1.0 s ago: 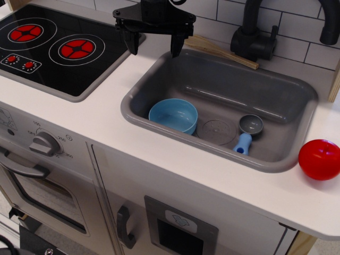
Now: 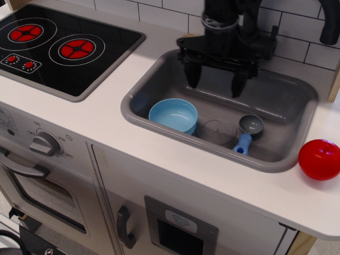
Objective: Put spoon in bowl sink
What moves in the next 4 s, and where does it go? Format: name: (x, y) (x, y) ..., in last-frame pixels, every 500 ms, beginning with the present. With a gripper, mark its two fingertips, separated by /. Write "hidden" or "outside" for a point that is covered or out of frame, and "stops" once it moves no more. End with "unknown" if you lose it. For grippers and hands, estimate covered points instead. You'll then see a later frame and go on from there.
gray spoon with blue handle: (248, 133) (248, 133) (248, 133) (234, 116) (213, 88) (163, 84) (159, 103) (167, 115) (167, 115)
black robot gripper: (193, 88)/(235, 97) (208, 123)/(250, 132) (215, 146)/(255, 157) (210, 132)/(239, 139) (198, 105)/(221, 107) (147, 99)/(171, 101) (142, 115)/(165, 118) (137, 108)/(176, 111) (137, 68)/(180, 70)

